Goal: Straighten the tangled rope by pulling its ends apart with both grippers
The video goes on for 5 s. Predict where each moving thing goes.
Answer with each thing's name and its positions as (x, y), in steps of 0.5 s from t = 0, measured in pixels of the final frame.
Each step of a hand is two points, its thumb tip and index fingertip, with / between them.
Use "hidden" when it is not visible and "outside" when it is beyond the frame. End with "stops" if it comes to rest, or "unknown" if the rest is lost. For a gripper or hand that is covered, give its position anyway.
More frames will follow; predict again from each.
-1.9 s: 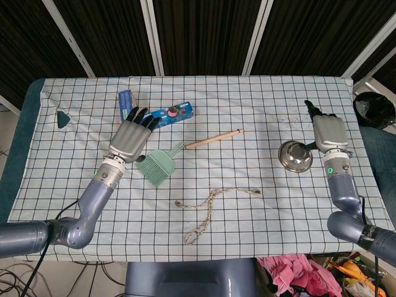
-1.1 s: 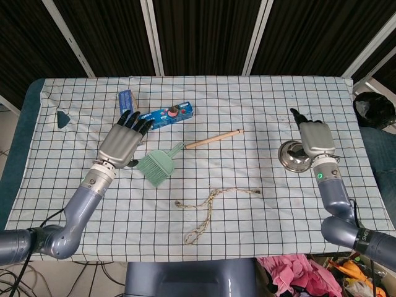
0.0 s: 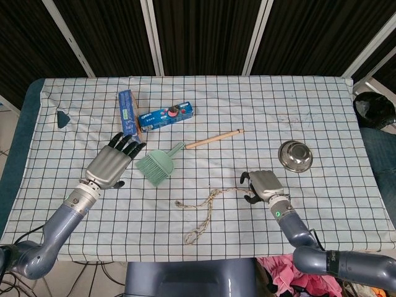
left robot hand: (124, 183)/(146, 144) (126, 187)/(148, 149) (126, 187)/(148, 150) (127, 188)/(150, 151) (130, 190)/(149, 159) (151, 203)/(165, 184) (173, 209)/(184, 192) (178, 208)/(187, 193) (180, 211)/(189, 197) (183, 210)/(189, 201) (184, 207)/(187, 203)
right robot hand: (245, 197)/(241, 183) (249, 194)/(248, 183) (249, 195)/(249, 188) (250, 194)/(250, 188) (251, 192)/(251, 188) stops

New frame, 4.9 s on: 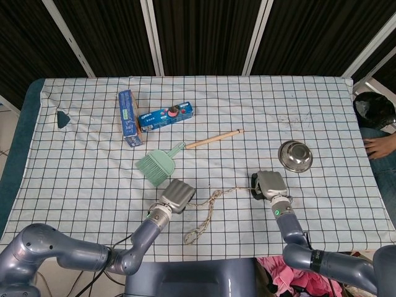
beige twisted rope: (212, 209) (212, 209) (212, 208) (212, 208) (212, 208) (212, 208) (212, 208) (212, 205) (215, 192) (216, 186) (216, 184)
left robot hand: (184, 207)/(187, 203) (184, 207)/(187, 203) (184, 206)/(186, 202) (184, 205)/(186, 202) (184, 205)/(186, 201) (184, 205)/(186, 201) (184, 204)/(186, 201) (183, 201)/(185, 198) (165, 183)/(167, 179) (127, 173)/(129, 169) (101, 172)/(103, 168)
right robot hand: (252, 191)/(253, 187) (254, 191)/(254, 187) (254, 191)/(254, 187) (254, 191)/(254, 187) (254, 191)/(255, 187) (254, 191)/(255, 187) (254, 191)/(255, 187) (257, 189)/(257, 185) (275, 186)/(276, 183) (307, 190)/(308, 187) (327, 193)/(328, 190)

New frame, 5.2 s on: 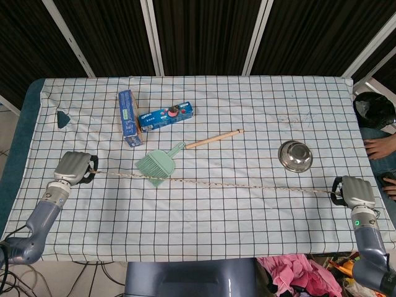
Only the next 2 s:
beige twisted rope: (215, 184) (216, 189) (238, 196) (243, 197) (243, 197)
left robot hand: (93, 173)/(95, 170) (95, 184)/(97, 181) (96, 189)/(98, 184) (93, 188)/(102, 160) (50, 188)/(49, 147)
right robot hand: (332, 194)/(334, 191) (331, 197)/(333, 193) (329, 204)/(332, 197) (334, 202)/(340, 165) (335, 188)/(346, 143)
human hand on the right: (384, 179)/(382, 189) (384, 179)/(382, 189) (382, 179)/(382, 189) (382, 187)/(385, 196) outside

